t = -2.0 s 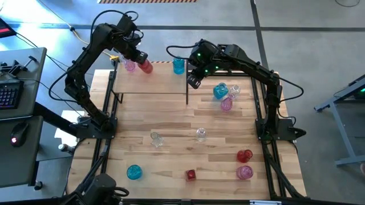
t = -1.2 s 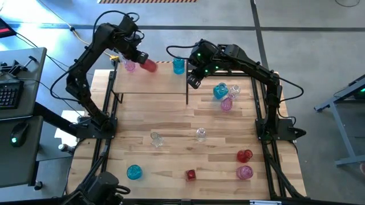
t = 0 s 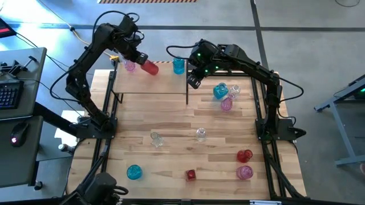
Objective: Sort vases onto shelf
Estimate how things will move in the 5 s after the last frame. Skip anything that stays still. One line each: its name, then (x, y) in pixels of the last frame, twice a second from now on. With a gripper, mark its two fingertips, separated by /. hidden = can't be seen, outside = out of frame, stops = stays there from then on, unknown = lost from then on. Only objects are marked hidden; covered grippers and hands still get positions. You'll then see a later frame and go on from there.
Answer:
red glass bottle vase: (148, 67) (145, 65) (144, 64) (143, 64) (143, 64) (142, 65) (140, 66) (141, 66) stops
robot's left gripper: (138, 61)/(138, 61) (134, 59)/(134, 59) (131, 55)/(132, 55) (133, 57)/(134, 57) (133, 58)/(134, 58) (133, 58)/(134, 58) (134, 58)/(135, 58) (137, 58)/(138, 58) (138, 56)/(139, 57) stops

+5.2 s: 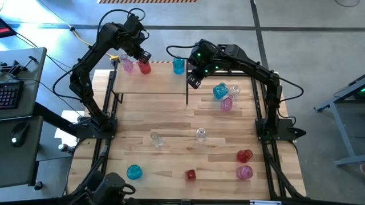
robot's left gripper: (139, 55)/(140, 56) (137, 54)/(140, 56) (134, 52)/(136, 54) (140, 69)/(143, 71) (151, 88)/(152, 91) (147, 111)/(148, 114) (150, 125)/(152, 128) (152, 130)/(154, 132) (152, 133)/(154, 135) stops

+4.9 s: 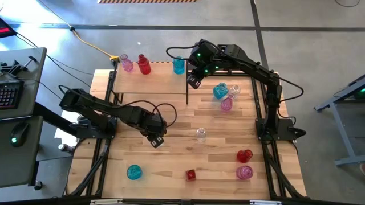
clear tapered glass vase: (157, 140) (157, 141) (157, 137) (157, 121) (154, 102) (153, 83) (157, 71) (159, 66) stops
robot's left gripper: (152, 133)/(154, 136) (153, 134)/(154, 135) (153, 131)/(153, 131) (154, 116)/(154, 116) (148, 95)/(148, 95) (147, 77)/(147, 77) (150, 64)/(151, 65) (152, 60)/(152, 61) stops

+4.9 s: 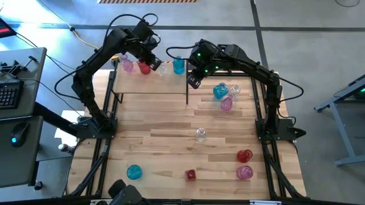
robot's left gripper: (154, 62)/(154, 63) (154, 63)/(154, 63) (155, 63)/(155, 63) (155, 62)/(156, 63) (156, 60)/(157, 60) (159, 59)/(160, 60) (157, 57)/(158, 57) (158, 56)/(159, 57) (156, 55)/(159, 56) (152, 57)/(154, 59) (140, 62)/(142, 65)

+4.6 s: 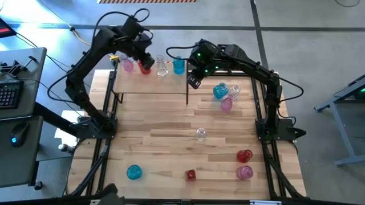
robot's left gripper: (150, 59)/(152, 61) (139, 63)/(141, 66) (144, 74)/(145, 77) (149, 85)/(150, 89) (148, 91)/(149, 95) (144, 91)/(145, 95) (140, 90)/(140, 94) stops
robot's right gripper: (190, 77)/(192, 74) (190, 77)/(192, 74) (187, 74)/(189, 72) (183, 72)/(185, 70) (199, 91)/(201, 89) (196, 105)/(198, 103) (198, 114)/(200, 112) (204, 125)/(206, 123) (204, 132)/(206, 130) (201, 130)/(203, 128) (201, 130)/(203, 128)

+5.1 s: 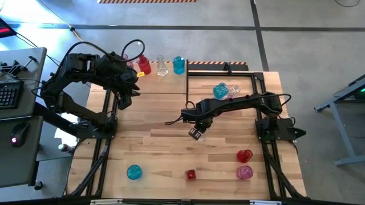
clear ribbed glass vase: (201, 135) (201, 135) (201, 135) (201, 135) (200, 136) (201, 136) (200, 134) (189, 115) (179, 95) (171, 82) (167, 72)
robot's right gripper: (201, 130)/(203, 128) (202, 130)/(203, 128) (201, 131)/(203, 129) (202, 132)/(204, 130) (203, 131)/(203, 131) (204, 131)/(204, 131) (204, 130)/(204, 130) (190, 113)/(190, 113) (184, 92)/(184, 92) (177, 81)/(177, 81) (171, 68)/(171, 68)

